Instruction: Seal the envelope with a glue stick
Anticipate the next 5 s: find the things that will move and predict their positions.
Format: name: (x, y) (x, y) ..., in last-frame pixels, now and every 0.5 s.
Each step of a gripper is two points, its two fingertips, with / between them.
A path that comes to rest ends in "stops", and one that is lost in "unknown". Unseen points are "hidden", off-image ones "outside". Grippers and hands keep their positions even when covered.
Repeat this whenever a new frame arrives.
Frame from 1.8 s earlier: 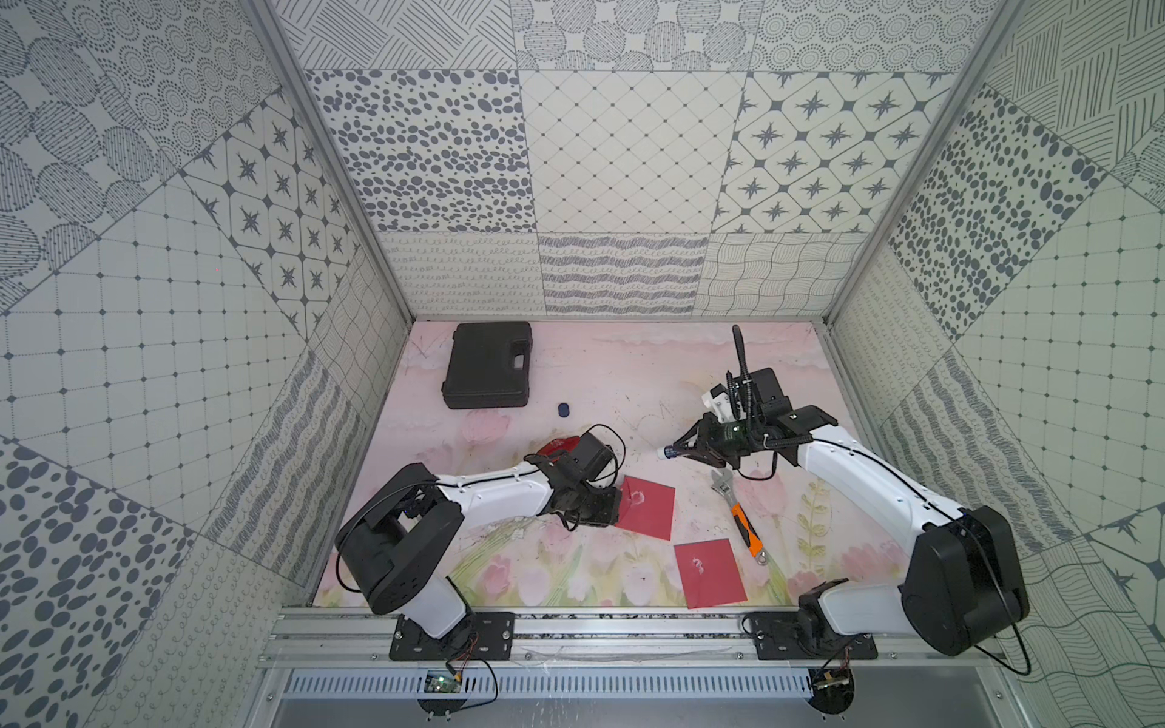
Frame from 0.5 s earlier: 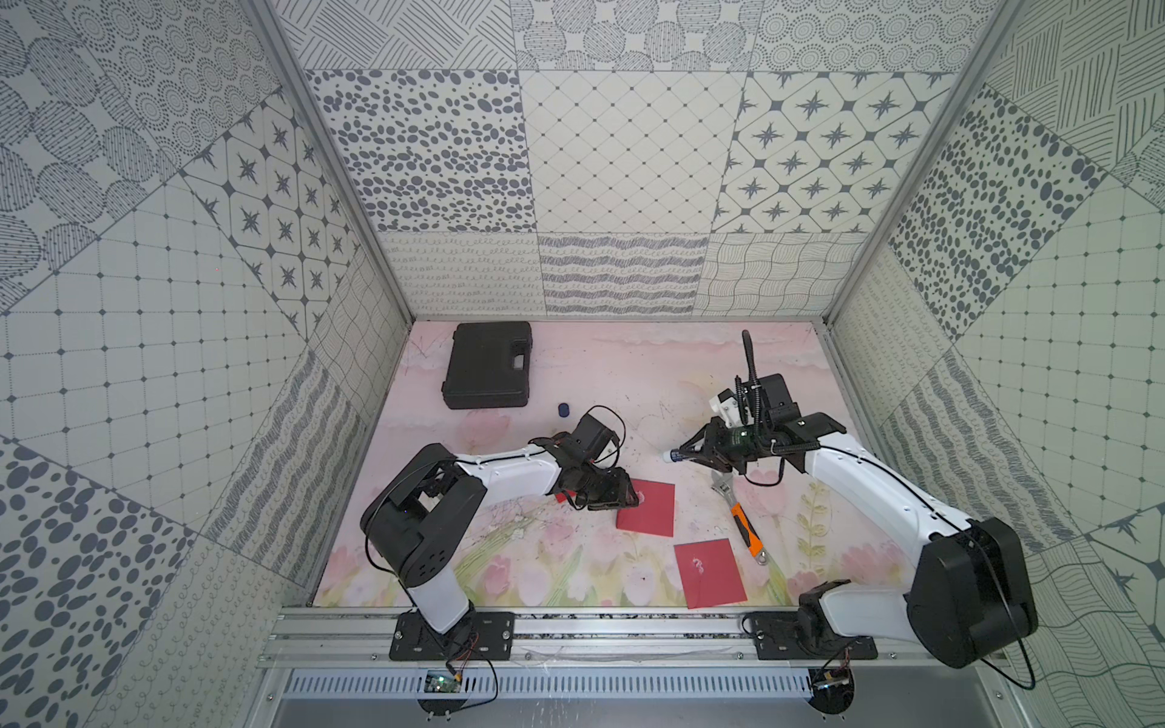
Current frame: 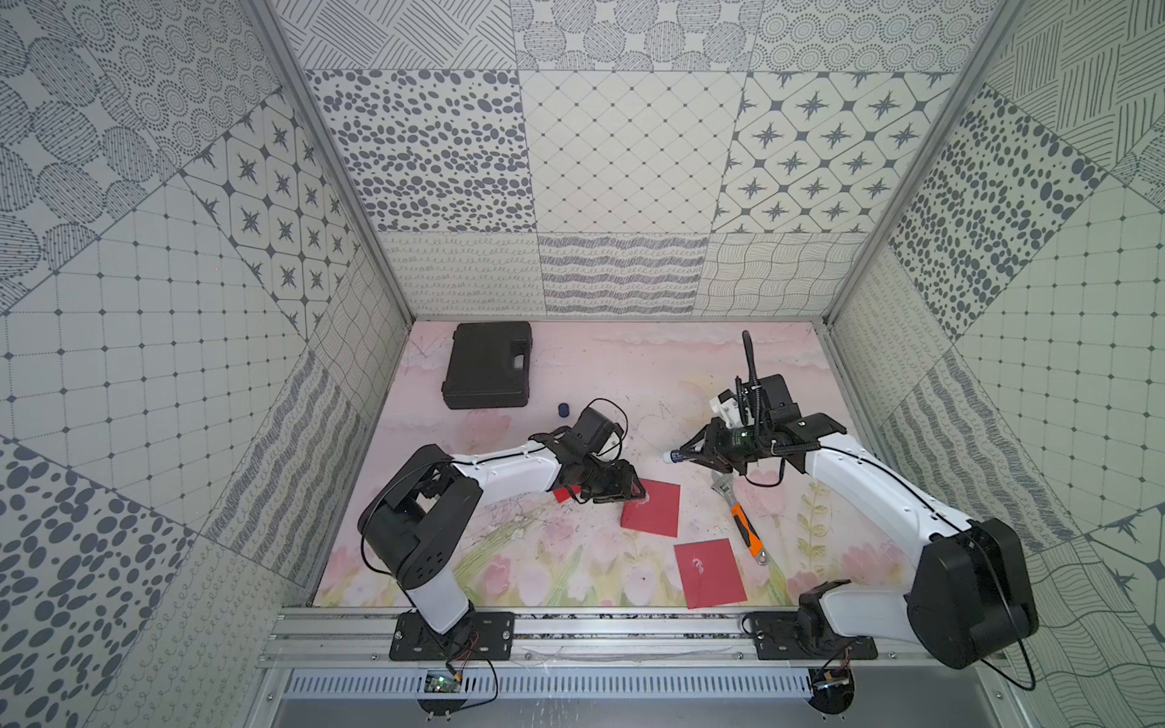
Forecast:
glue stick: (686, 453) (688, 453) (690, 453) (695, 455) (703, 453) (710, 452) stops
robot's left gripper: (628, 497)/(644, 495) (633, 504)/(648, 500) (641, 504)/(650, 502) (644, 506)/(650, 506) (642, 511)/(646, 512) (641, 510)/(644, 511) (624, 501)/(627, 502) (630, 493)/(630, 494) (633, 497)/(633, 497) (623, 494)/(632, 497) (610, 507)/(625, 510)
robot's right gripper: (681, 451)/(689, 457) (683, 450)/(691, 456) (685, 451)/(693, 457) (690, 455)/(698, 461) (695, 455)/(704, 460) (706, 452)/(715, 457) stops

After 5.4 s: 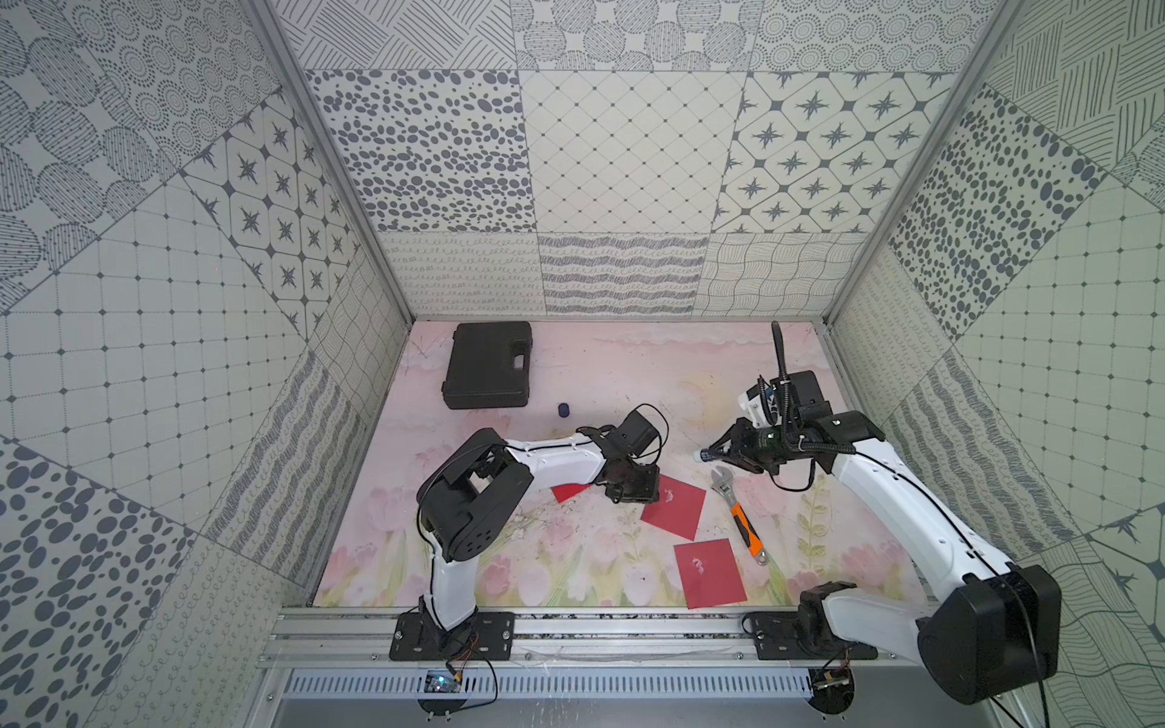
glue stick: (715, 450) (715, 447) (715, 446) (715, 446) (715, 446) (715, 446) (715, 446) (697, 452) (664, 474) (634, 492) (625, 506)
bright red envelope: (570, 468) (570, 468) (570, 468) (570, 468) (570, 468) (588, 474) (600, 476) (609, 490) (617, 517) (625, 533) (631, 535)
robot's left gripper: (648, 499)/(658, 500) (660, 500)/(671, 500) (596, 465)/(610, 465) (529, 456)/(555, 454) (533, 449)/(556, 446) (552, 469)/(563, 467) (567, 483)/(573, 483) (578, 495)/(579, 495) (586, 533)/(587, 533) (595, 545)/(596, 545) (600, 544)/(601, 544)
robot's right gripper: (710, 451)/(719, 456) (711, 450)/(720, 455) (711, 446)/(720, 451) (711, 444)/(720, 449) (712, 445)/(721, 450) (712, 445)/(721, 450) (712, 445)/(721, 450) (700, 449)/(710, 452) (656, 479)/(667, 480) (626, 497)/(638, 495) (616, 510)/(628, 508)

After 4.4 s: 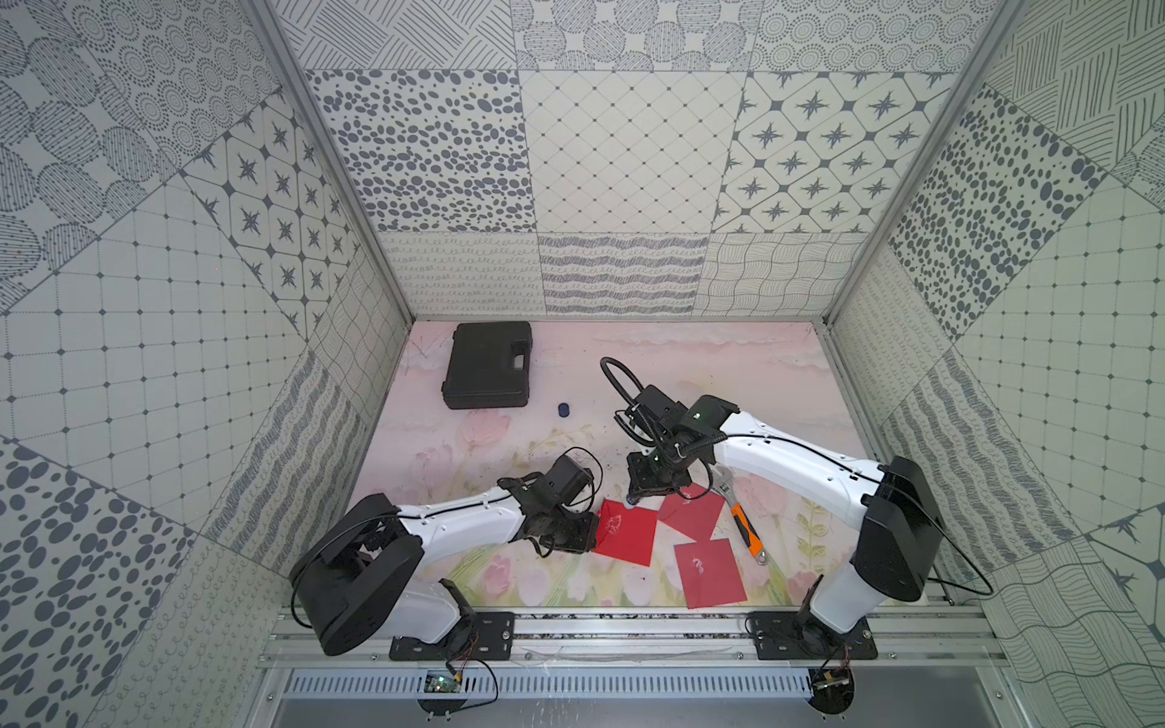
glue stick: (635, 490) (627, 503) (621, 515) (621, 521) (622, 521) (622, 521) (620, 525) (616, 525) (618, 521) stops
robot's right gripper: (631, 495)/(642, 494) (618, 508)/(629, 506) (617, 518)/(629, 516) (619, 522)/(631, 518) (622, 508)/(633, 504) (623, 513)/(634, 509) (622, 526)/(633, 521) (621, 521)/(632, 516) (626, 510)/(637, 505) (624, 517)/(635, 512) (626, 523)/(637, 518)

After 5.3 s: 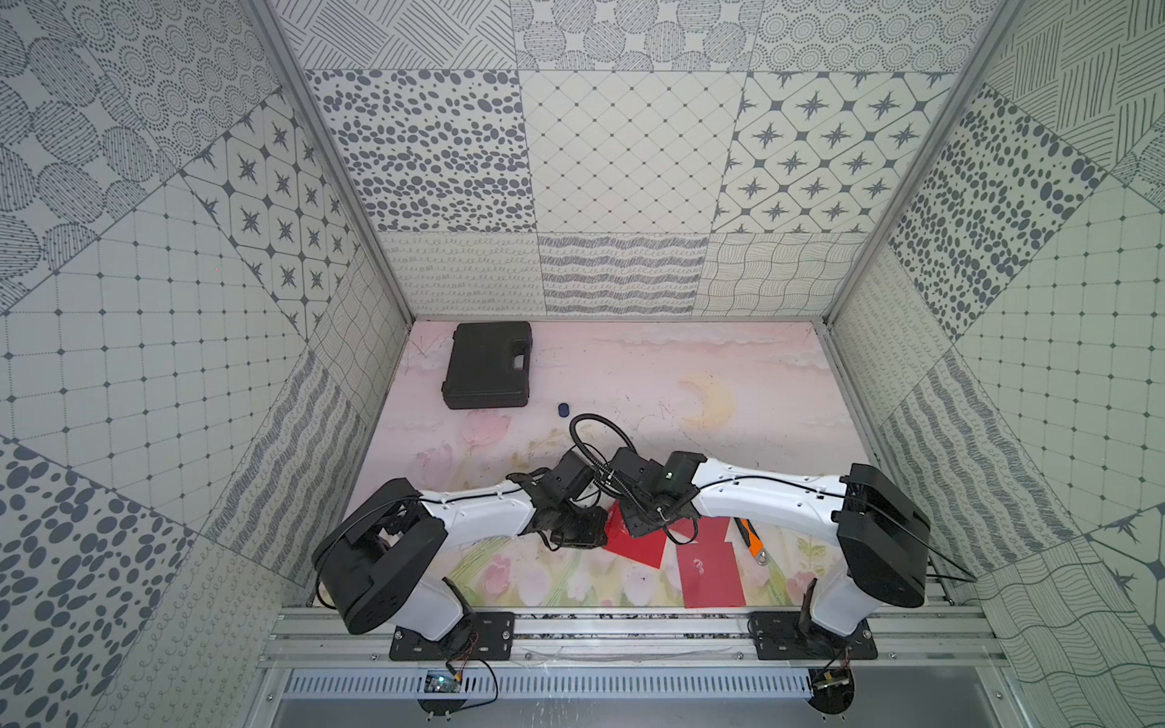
glue stick: (628, 521) (627, 518) (630, 512) (643, 488) (659, 458) (669, 452) (675, 450) stops
robot's left gripper: (605, 542)/(605, 542) (604, 542)/(605, 542) (605, 542)/(606, 542) (604, 541)/(604, 541) (587, 537)/(597, 537) (581, 522)/(602, 521) (598, 518)/(615, 516) (612, 522)/(629, 518) (612, 516)/(629, 511) (620, 521)/(637, 517) (630, 518)/(646, 514)
robot's right gripper: (636, 520)/(647, 515) (631, 523)/(642, 518) (622, 522)/(634, 518) (635, 483)/(645, 483) (653, 459)/(663, 461) (663, 452)/(672, 454) (672, 451)/(681, 453) stops

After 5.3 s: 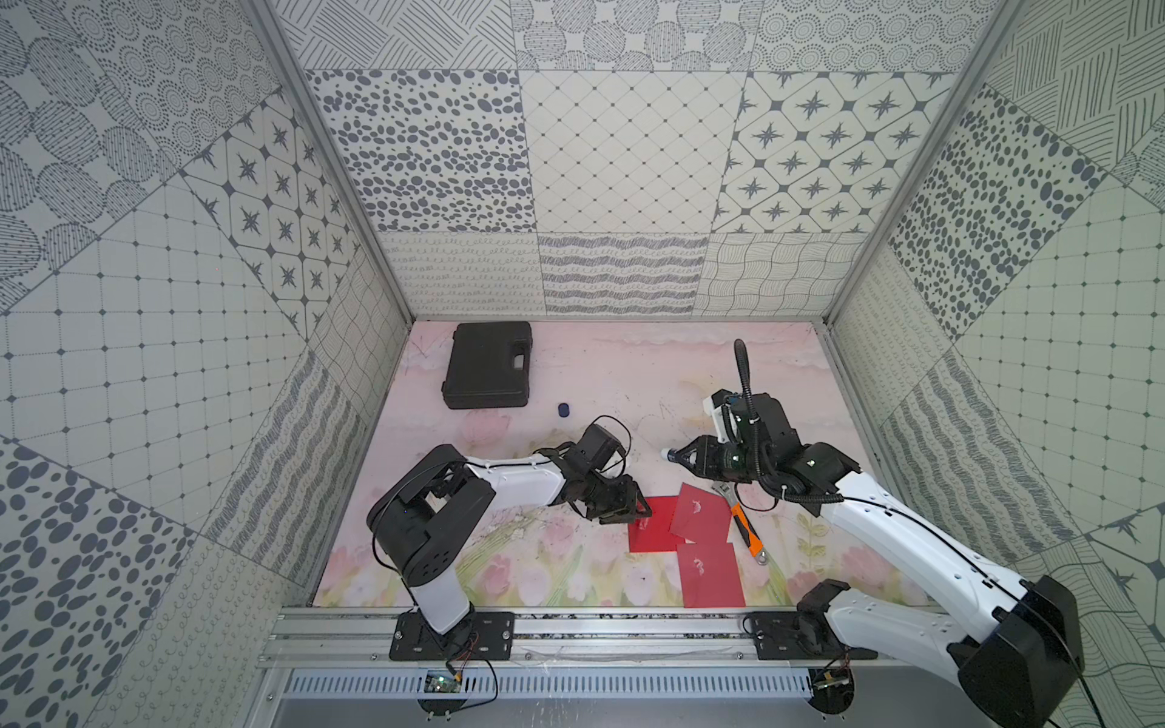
glue stick: (681, 455) (688, 454) (699, 454) (710, 454) (717, 453) (717, 453) (717, 453) (717, 454) (717, 454) (712, 415) (661, 357)
robot's left gripper: (635, 519)/(651, 515) (638, 521)/(651, 518) (633, 523)/(639, 523) (635, 530)/(640, 531) (634, 530)/(639, 533) (633, 528)/(638, 531) (634, 529)/(637, 530) (634, 529)/(637, 531) (628, 524)/(637, 528) (605, 478)/(617, 480) (621, 422)/(637, 422)
robot's right gripper: (677, 456)/(686, 458) (679, 457)/(688, 459) (698, 453)/(707, 456) (708, 454)/(718, 457) (713, 454)/(723, 457) (714, 454)/(724, 456) (713, 454)/(723, 456) (712, 455)/(722, 457) (713, 456)/(723, 458) (712, 419)/(721, 420) (661, 363)/(670, 356)

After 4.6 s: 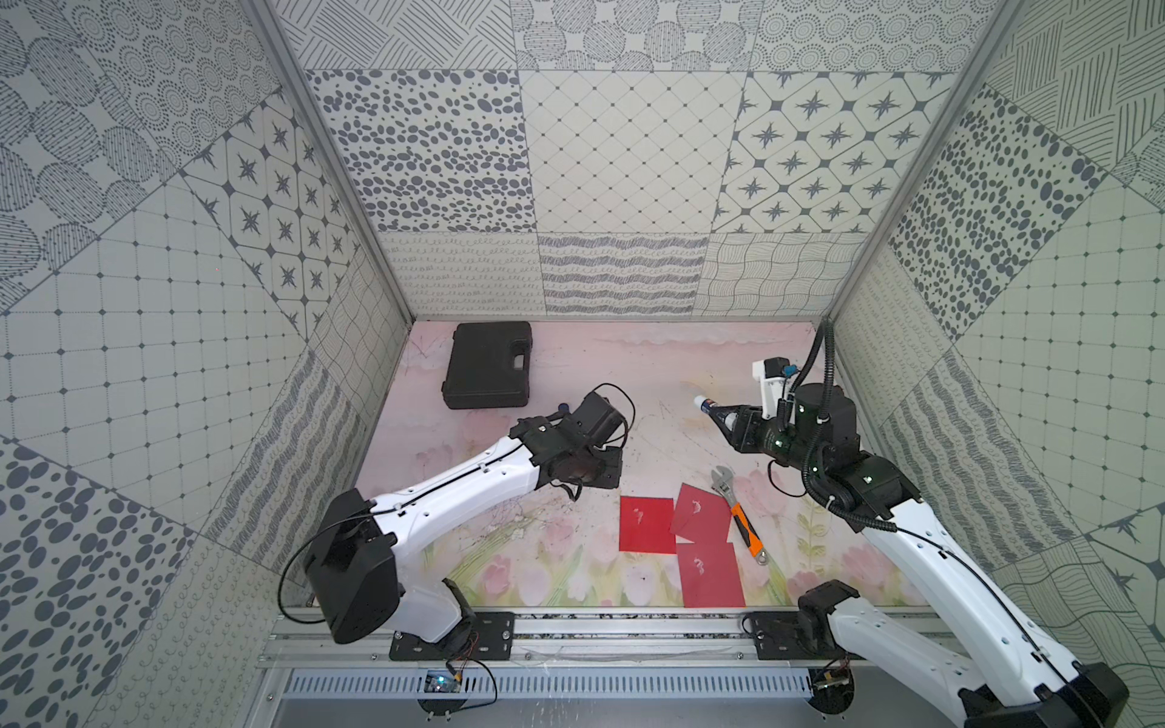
glue stick: (712, 409) (653, 349) (637, 329) (628, 340) (628, 343) (626, 344) (623, 342) (623, 340) (621, 336) stops
robot's left gripper: (604, 471)/(617, 473) (625, 414)/(640, 415) (629, 358)/(641, 368) (621, 325)/(629, 342) (632, 326)/(637, 334) (631, 326)/(635, 334) (627, 322)/(630, 331) (628, 321)/(631, 330) (628, 320)/(630, 329) (612, 302)/(613, 308) (628, 305)/(629, 311)
robot's right gripper: (710, 411)/(719, 412) (650, 358)/(660, 349) (631, 340)/(643, 324) (621, 351)/(633, 335) (619, 353)/(631, 336) (624, 362)/(643, 337) (634, 376)/(653, 351) (635, 375)/(652, 351) (639, 368)/(649, 354) (617, 350)/(628, 344) (644, 368)/(675, 337)

